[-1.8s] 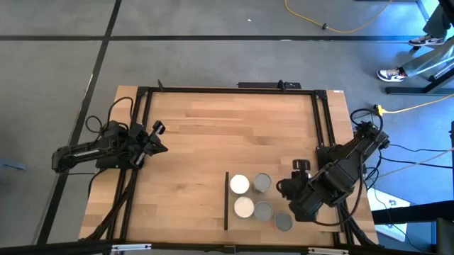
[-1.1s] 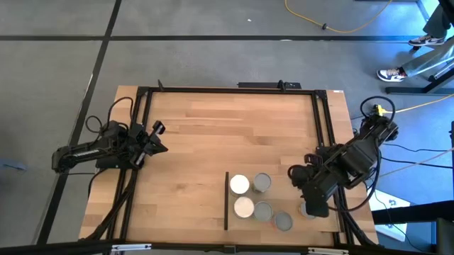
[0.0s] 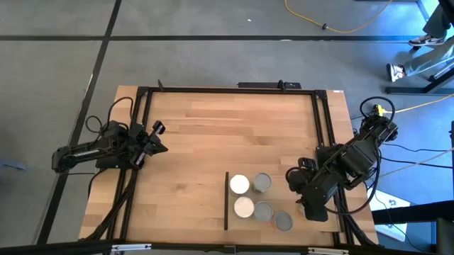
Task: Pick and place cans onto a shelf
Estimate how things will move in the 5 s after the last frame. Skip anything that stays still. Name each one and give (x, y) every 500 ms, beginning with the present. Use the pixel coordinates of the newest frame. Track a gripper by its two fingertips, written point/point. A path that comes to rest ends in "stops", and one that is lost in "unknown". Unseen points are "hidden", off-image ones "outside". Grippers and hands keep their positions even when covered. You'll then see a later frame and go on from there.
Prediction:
robot's right gripper: (297, 203)/(296, 190) (298, 202)/(295, 189) (292, 193)/(291, 179) (294, 196)/(297, 173) (303, 199)/(308, 178) (305, 189)/(309, 168) (306, 184)/(310, 163) (306, 184)/(309, 163) (304, 184)/(307, 163) (305, 183)/(306, 165) (302, 181)/(303, 168)

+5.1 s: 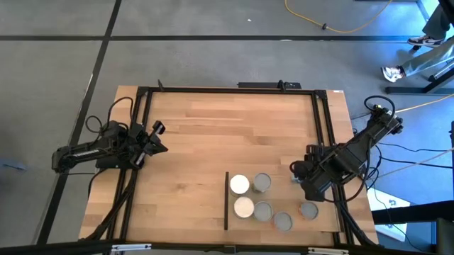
light blue can: (300, 178) (299, 177) (297, 176) (295, 175) (296, 178) (301, 185) (306, 189) (309, 188) stops
robot's right gripper: (302, 181)/(303, 168) (302, 181)/(302, 169) (300, 180)/(300, 170) (300, 176)/(300, 173) (298, 178)/(298, 178) (300, 183)/(300, 183) (315, 185)/(315, 185) (317, 183)/(317, 183) stops

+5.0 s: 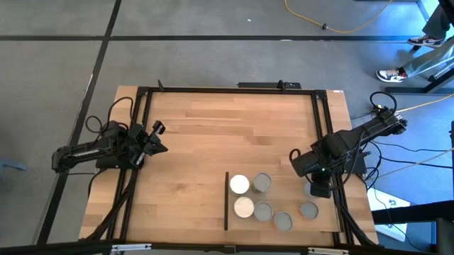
robot's left gripper: (167, 150)/(167, 150) (167, 150)/(167, 150) (167, 150)/(167, 150) (167, 150)/(167, 150) (167, 150)/(167, 150) (167, 150)/(167, 150) (167, 150)/(167, 150) (167, 150)/(167, 150) (169, 132)/(169, 132) (184, 121)/(184, 121) (216, 114)/(216, 114)
robot's right gripper: (319, 183)/(319, 182) (316, 183)/(316, 181) (300, 191)/(300, 190) (294, 229)/(294, 229) (283, 248)/(283, 248) (284, 235)/(284, 235) (289, 233)/(289, 233) (290, 186)/(290, 185) (282, 171)/(282, 170) (284, 165)/(284, 165) (283, 154)/(283, 153)

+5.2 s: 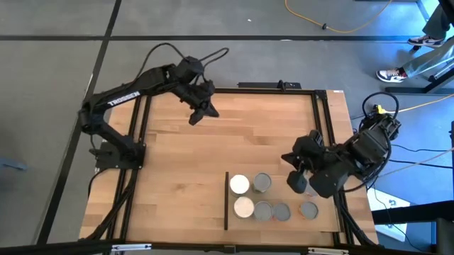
robot's left gripper: (218, 116)/(218, 116) (218, 122)/(218, 122) (217, 123)/(217, 123) (217, 123)/(217, 123) (217, 124)/(217, 124) (217, 126)/(217, 126) (227, 138)/(227, 138) (239, 149)/(239, 149) (241, 154)/(241, 154) stops
robot's right gripper: (282, 157)/(283, 157) (276, 137)/(276, 137) (275, 119)/(275, 119) (275, 115)/(276, 115) (275, 120)/(275, 119) (275, 129)/(275, 129) (275, 127)/(275, 127) (275, 132)/(275, 131) (280, 150)/(280, 149) (294, 181)/(294, 180) (302, 217)/(302, 216)

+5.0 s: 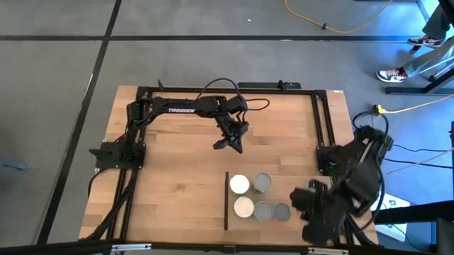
light blue can: (312, 188) (312, 188) (312, 188) (312, 188) (312, 187) (312, 186) (311, 180) (310, 174) stops
short orange can: hidden (308, 210) (308, 210) (308, 210) (308, 209) (308, 208) (306, 202) (304, 194) stops
short red can: (280, 212) (280, 212) (280, 212) (280, 212) (280, 211) (280, 211) (279, 203) (277, 193) stops
tall can with grey lid: (261, 183) (261, 183) (261, 183) (261, 183) (261, 183) (261, 182) (260, 174) (260, 165) stops
tall can with grey lid: (262, 211) (262, 211) (262, 211) (262, 211) (262, 210) (262, 210) (261, 201) (259, 191) stops
can with white lid: (239, 186) (239, 186) (239, 186) (239, 185) (239, 185) (239, 184) (239, 176) (238, 166) stops
can with cream lid: (243, 208) (243, 208) (243, 208) (243, 207) (244, 207) (244, 206) (243, 198) (241, 187) stops
wooden shelf with black edge: (280, 203) (280, 203) (280, 203) (280, 203) (280, 202) (280, 201) (279, 195) (278, 186) stops
robot's left gripper: (242, 153)/(242, 153) (248, 128)/(248, 128) (246, 126)/(246, 126) (236, 137)/(236, 137) (235, 144)/(235, 144) stops
robot's right gripper: (302, 217)/(302, 216) (300, 254)/(300, 254) (287, 254)/(288, 254) (284, 237)/(284, 236) (282, 235)/(282, 234) (282, 233)/(282, 233) (279, 222)/(279, 222) (276, 213)/(276, 212) (269, 216)/(269, 216) (270, 223)/(270, 223) (281, 231)/(281, 231)

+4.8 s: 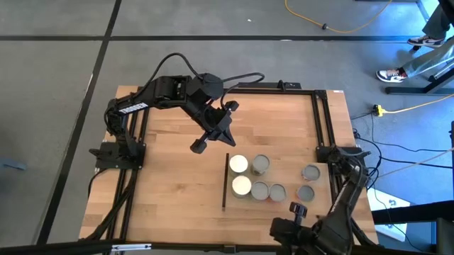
light blue can: (310, 174) (310, 174) (310, 174) (310, 174) (310, 173) (307, 165) (303, 154) stops
short orange can: (304, 194) (304, 194) (304, 194) (304, 194) (304, 193) (303, 186) (302, 174) stops
short red can: (277, 193) (277, 193) (277, 193) (277, 193) (277, 193) (277, 187) (277, 179) stops
tall can with grey lid: (260, 165) (260, 165) (260, 165) (260, 165) (259, 165) (257, 161) (255, 156) stops
tall can with grey lid: (259, 191) (259, 191) (259, 191) (259, 191) (259, 191) (259, 187) (260, 181) stops
wooden shelf with black edge: (278, 186) (278, 186) (278, 186) (278, 186) (278, 186) (277, 180) (276, 172) stops
robot's left gripper: (234, 145)/(234, 145) (234, 145)/(234, 145) (234, 145)/(234, 145) (234, 145)/(234, 145) (234, 145)/(234, 145) (234, 145)/(234, 145) (234, 145)/(234, 145) (228, 150)/(228, 150) (221, 155)/(221, 155) (212, 155)/(212, 155) (210, 155)/(210, 155)
robot's right gripper: (277, 229)/(277, 229) (296, 241)/(296, 241) (321, 250)/(321, 249) (318, 229)/(318, 229) (313, 221)/(314, 221) (310, 207)/(310, 207) (307, 193)/(308, 193) (296, 233)/(296, 233) (288, 239)/(288, 236) (283, 236)/(283, 230) (279, 219)/(280, 214)

